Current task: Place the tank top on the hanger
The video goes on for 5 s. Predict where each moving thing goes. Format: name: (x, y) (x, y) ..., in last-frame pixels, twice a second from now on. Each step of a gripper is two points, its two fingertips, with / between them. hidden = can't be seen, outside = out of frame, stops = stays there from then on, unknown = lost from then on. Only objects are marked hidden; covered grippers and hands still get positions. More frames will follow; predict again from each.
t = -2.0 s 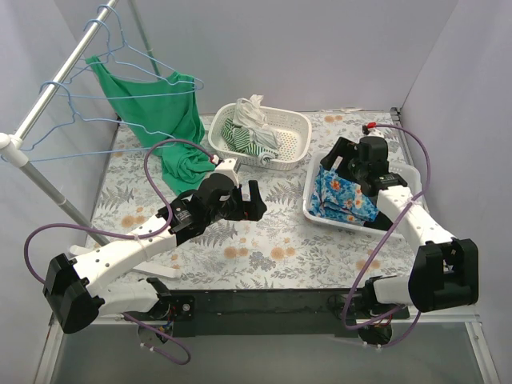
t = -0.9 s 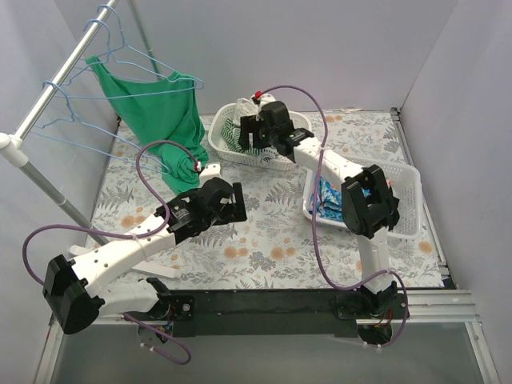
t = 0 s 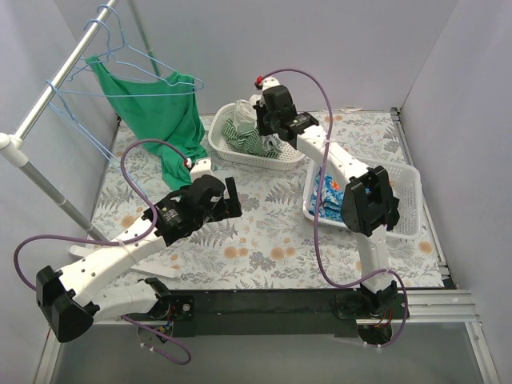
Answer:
green and white striped tank top: (250, 136) (261, 124) (264, 138) (263, 185) (262, 210) (262, 210) (262, 210) (262, 211) (259, 214) (255, 214) (266, 156)
white garment: (256, 122) (265, 117) (274, 126) (271, 135) (267, 137) (267, 137) (267, 137) (267, 137) (267, 137) (267, 137) hidden
robot's left gripper: (208, 209)/(239, 204) (208, 201)/(239, 195) (208, 192)/(238, 186) (209, 187)/(239, 181) (227, 224)/(253, 224) (271, 194)/(291, 198) (280, 188)/(298, 195) (281, 194)/(289, 197) (273, 191)/(276, 192) (260, 170)/(263, 170) (223, 105)/(226, 105)
robot's right gripper: (260, 126)/(260, 126) (264, 73)/(264, 73) (272, 74)/(272, 74) (254, 266)/(265, 254) (279, 252)/(294, 245) (297, 255)/(309, 255) (300, 255)/(311, 257) (298, 256)/(310, 257) (295, 254)/(307, 255) (289, 231)/(289, 231) (314, 107)/(314, 107)

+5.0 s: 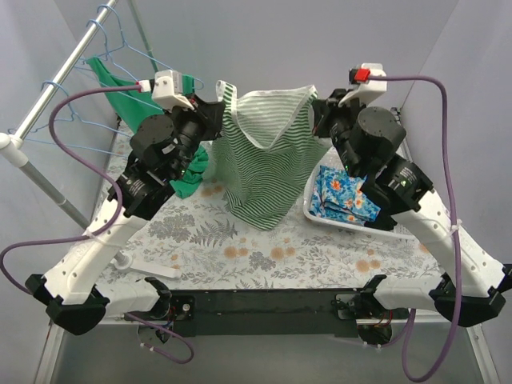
green and white striped tank top: (267, 150) (239, 192) (238, 215) stops
blue wire hanger: (124, 78) (124, 78) (124, 78) (124, 78) (124, 78) (124, 78) (122, 76) (122, 69) (126, 62) (168, 85) (221, 129)
robot's left gripper: (220, 103)/(224, 103) (219, 150)/(224, 149) (211, 151)/(237, 153) (165, 103)/(190, 99) (149, 98)/(175, 92) (141, 98)/(168, 93) (130, 100)/(156, 95) (117, 100)/(144, 93) (95, 96)/(121, 86) (127, 91)/(155, 80) (191, 107)/(216, 99)
robot's right gripper: (315, 101)/(315, 101) (298, 155)/(298, 155) (284, 190)/(297, 187) (211, 120)/(219, 110) (183, 112)/(190, 104) (176, 107)/(181, 100) (170, 109)/(170, 109) (172, 102)/(172, 102) (183, 100)/(183, 100) (222, 125)/(222, 125) (273, 158)/(273, 158)

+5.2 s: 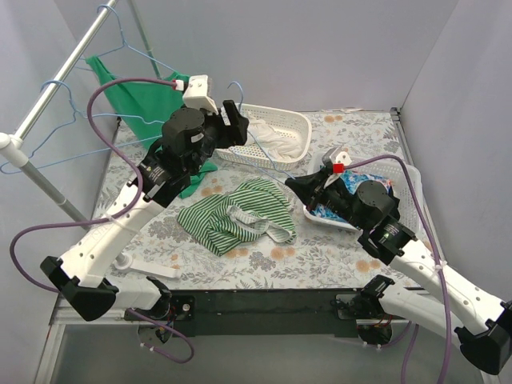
blue wire hanger: (238, 142) (241, 156) (241, 166) (239, 166) (226, 172) (218, 184) (213, 192) (211, 191) (209, 186) (205, 174) (203, 179)
robot's left gripper: (222, 121)/(247, 120) (227, 123)/(252, 128) (233, 135)/(253, 140) (233, 138)/(239, 139) (209, 144)/(215, 144) (191, 160)/(197, 160) (184, 165)/(189, 164) (180, 170)/(186, 169) (180, 162)/(185, 161) (176, 148)/(182, 146) (177, 158)/(182, 156)
robot's right gripper: (286, 179)/(286, 179) (287, 195)/(287, 195) (291, 195)/(291, 195) (290, 201)/(297, 194) (300, 205)/(308, 201) (284, 232)/(289, 229) (281, 230)/(290, 226) (290, 229)/(290, 229) (278, 173)/(278, 173) (272, 167)/(272, 167) (269, 173)/(269, 173)

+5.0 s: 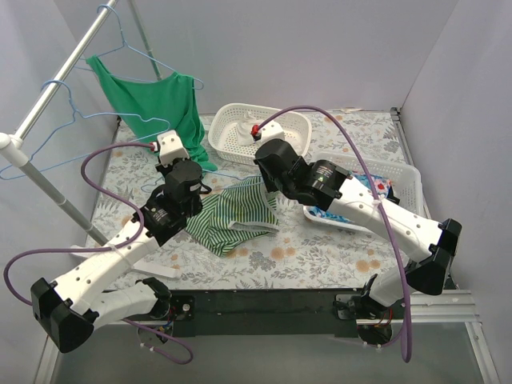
green and white striped tank top: (234, 215) (234, 215) (235, 214) (236, 212) (236, 211) (238, 213) (241, 216) (246, 217) (247, 215) stops
blue wire hanger: (202, 179) (207, 179) (213, 178) (221, 171) (236, 168) (250, 170) (260, 174) (269, 170) (275, 162) (276, 159) (275, 158)
robot's left gripper: (177, 159)/(182, 156) (183, 161)/(189, 159) (187, 163)/(192, 160) (196, 153)/(201, 151) (206, 147)/(212, 146) (227, 149)/(233, 147) (242, 149)/(248, 148) (248, 149)/(255, 150) (252, 166)/(269, 171) (266, 245)/(279, 250) (276, 231)/(290, 235)
robot's right gripper: (269, 173)/(269, 173) (266, 176)/(266, 176) (266, 164)/(266, 164) (255, 168)/(255, 168) (254, 164)/(254, 164) (270, 168)/(280, 164) (273, 182)/(285, 167) (272, 183)/(272, 183) (280, 173)/(280, 173) (276, 165)/(276, 165) (275, 166)/(275, 166)

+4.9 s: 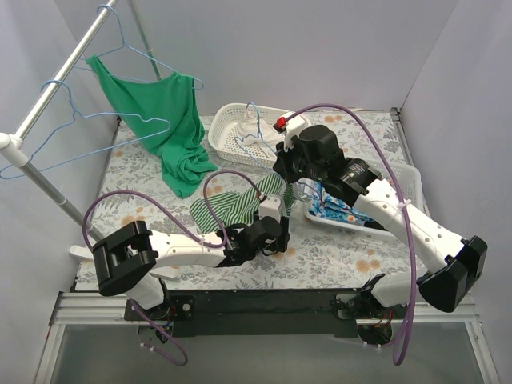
blue wire hanger: (275, 158) (274, 158) (277, 156) (272, 155) (268, 159) (269, 165) (272, 170) (277, 177) (278, 179) (282, 185) (282, 190)
robot's left gripper: (275, 232)/(289, 236) (278, 223)/(291, 225) (271, 217)/(273, 217) (229, 187)/(230, 186) (230, 174)/(231, 173) (225, 174)/(226, 173) (219, 191)/(222, 187) (232, 198)/(240, 194) (243, 208)/(248, 208) (234, 228)/(240, 227) (237, 210)/(245, 209)
robot's right gripper: (275, 166)/(275, 166) (273, 168)/(273, 168) (279, 167)/(279, 167) (286, 164)/(286, 164) (285, 173)/(285, 173) (291, 181)/(291, 181) (290, 184)/(290, 184) (289, 187)/(289, 187) (291, 189)/(291, 189) (290, 201)/(290, 201) (291, 202)/(291, 202)

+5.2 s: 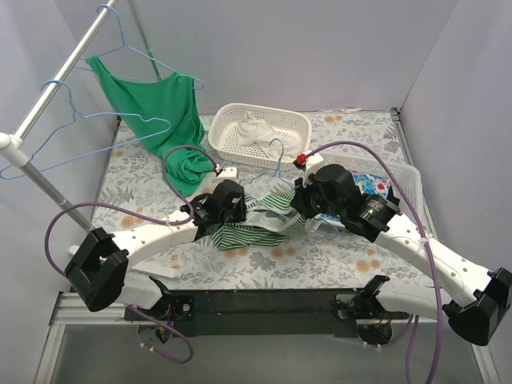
green and white striped tank top: (253, 220) (253, 220) (252, 219) (249, 216) (247, 214) (248, 207) (252, 169) (256, 159) (257, 181) stops
blue wire hanger: (282, 191) (282, 191) (283, 189) (283, 188) (280, 188) (269, 170) (271, 117) (268, 103) (258, 134) (252, 132) (248, 131)
robot's left gripper: (237, 210)/(245, 210) (237, 211)/(245, 211) (239, 210)/(241, 210) (234, 191)/(236, 190) (230, 181)/(232, 181) (237, 166)/(239, 166) (228, 122)/(237, 122) (186, 86)/(213, 88) (222, 123)/(235, 124) (246, 137)/(255, 134) (263, 146)/(274, 143)
robot's right gripper: (292, 202)/(292, 202) (292, 202)/(292, 202) (293, 201)/(293, 201) (292, 202)/(292, 202) (293, 202)/(293, 202) (283, 193)/(283, 193) (280, 157)/(280, 157) (289, 103)/(289, 103) (272, 151)/(272, 151) (263, 149)/(263, 149) (256, 150)/(256, 150)

